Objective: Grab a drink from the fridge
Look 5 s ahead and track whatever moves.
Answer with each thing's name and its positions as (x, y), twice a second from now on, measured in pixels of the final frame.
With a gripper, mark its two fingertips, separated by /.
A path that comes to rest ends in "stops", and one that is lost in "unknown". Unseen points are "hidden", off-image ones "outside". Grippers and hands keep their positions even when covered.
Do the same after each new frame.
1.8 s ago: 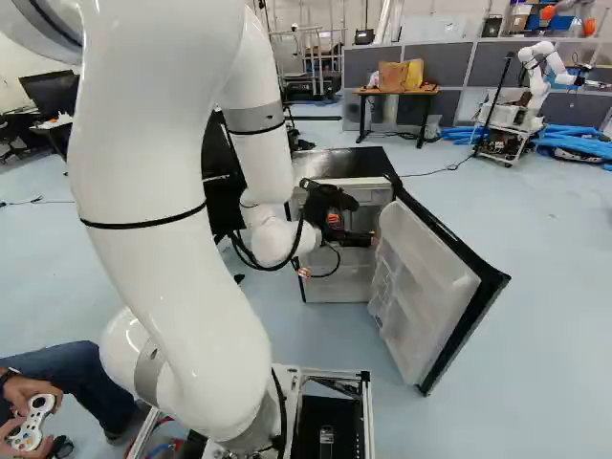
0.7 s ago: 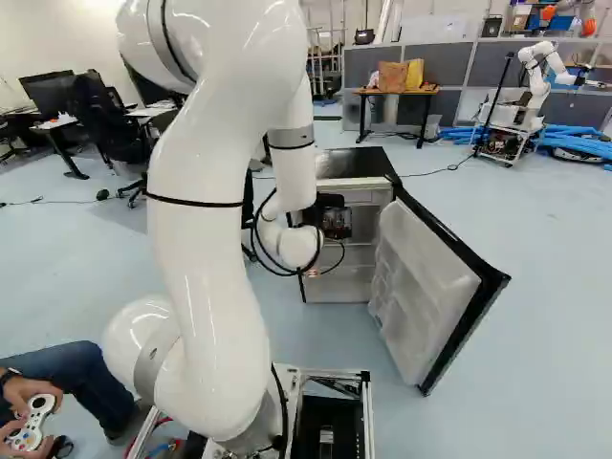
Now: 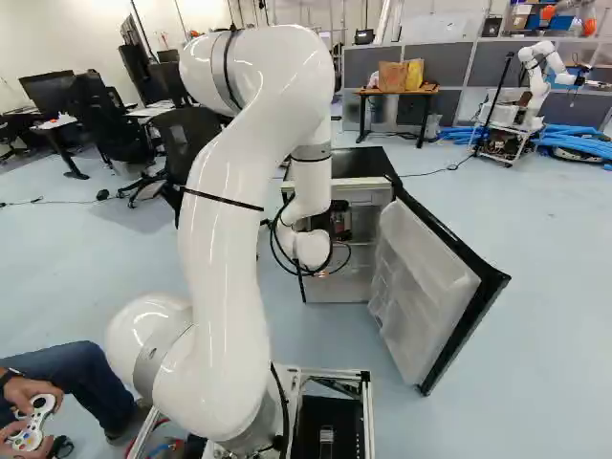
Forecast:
robot gripper: (322, 230)/(351, 234) (326, 232)/(353, 235) (329, 234)/(355, 237) (332, 235)/(357, 237) (334, 236)/(360, 238) (334, 235)/(359, 238) (332, 234)/(357, 237) (331, 234)/(355, 236) (330, 231)/(353, 233) stops

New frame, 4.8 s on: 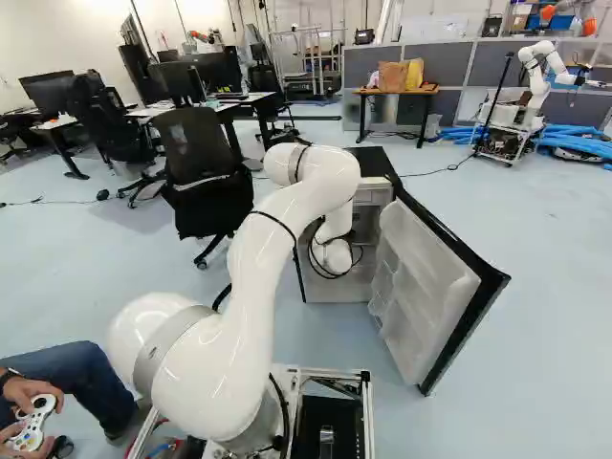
robot gripper: (328, 228)/(350, 229) (329, 227)/(347, 228) (330, 225)/(345, 226) (328, 222)/(344, 223) (326, 221)/(343, 222) (324, 220)/(340, 222) (320, 221)/(337, 223) (317, 222)/(334, 224) (315, 221)/(333, 223) stops

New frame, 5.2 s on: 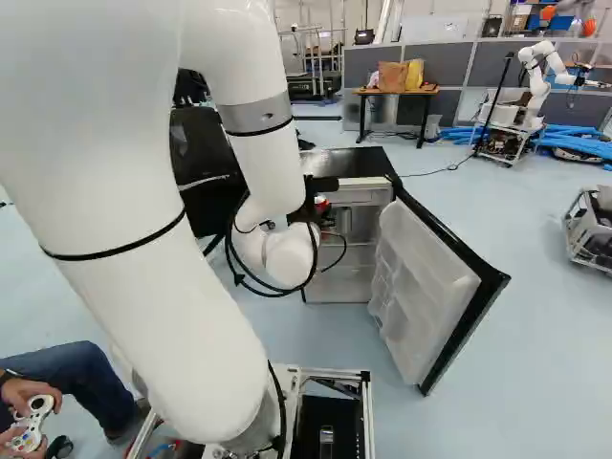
red soda can: (321, 210) (321, 199) (321, 187) (323, 175) (325, 165) (326, 162) (327, 162) (326, 163) (326, 164) (326, 164) hidden
robot gripper: (313, 214)/(331, 216) (313, 202)/(331, 204) (313, 190)/(332, 192) (314, 177)/(333, 179) (316, 166)/(335, 168) (318, 163)/(337, 164) (318, 161)/(338, 162) (317, 160)/(339, 161) (312, 158)/(346, 158) (314, 162)/(349, 162) (325, 169)/(361, 170)

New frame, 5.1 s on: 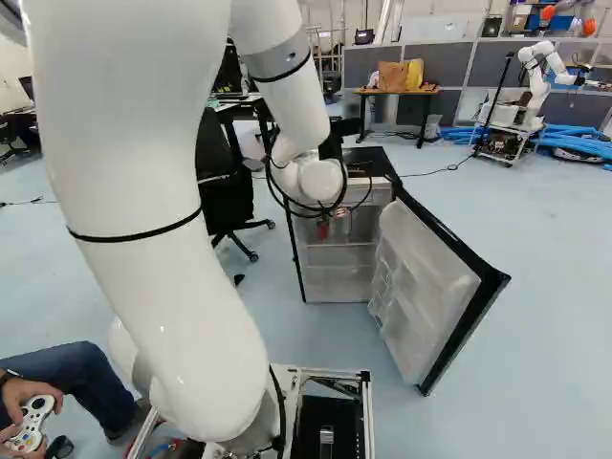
robot gripper: (328, 170)/(363, 171) (356, 172)/(390, 177) (387, 175)/(413, 184) (414, 182)/(431, 193) (432, 191)/(444, 202) (450, 201)/(458, 212) (468, 208)/(471, 218) (487, 213)/(482, 224) (499, 223)/(489, 234) (499, 230)/(487, 240) (496, 234)/(484, 243)

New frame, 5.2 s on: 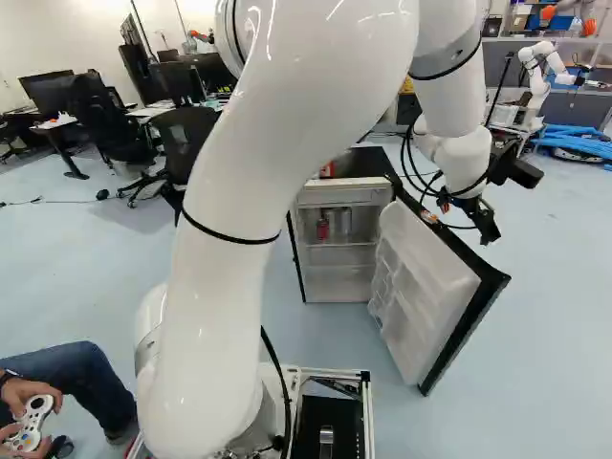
black mini fridge door: (430, 287) (430, 287) (426, 289) (412, 290) (394, 289) (376, 287) (361, 283) (352, 277) (348, 271) (345, 266) (343, 261)
robot gripper: (495, 235)/(483, 244) (489, 240)/(475, 249) (482, 245)/(469, 253) (476, 250)/(462, 256) (466, 253)/(452, 259) (452, 255)/(439, 262) (436, 256)/(424, 263) (419, 255)/(408, 262) (401, 252)/(391, 260) (386, 248)/(377, 257) (372, 242)/(364, 250)

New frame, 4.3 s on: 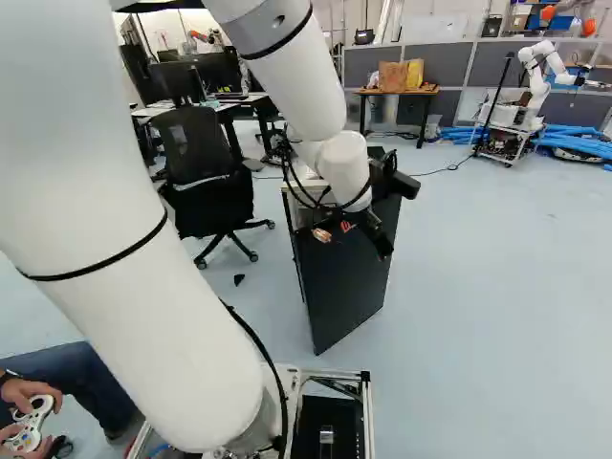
black mini fridge door: (345, 268) (344, 263) (343, 258) (341, 253) (341, 250) stops
robot gripper: (391, 251)/(382, 259) (378, 244)/(369, 253) (364, 238)/(357, 246) (351, 232)/(344, 240) (349, 223)/(342, 230) (347, 216)/(340, 224) (346, 213)/(339, 221) (346, 212)/(339, 220) (347, 213)/(341, 221) (348, 212)/(342, 220) (348, 203)/(344, 211)

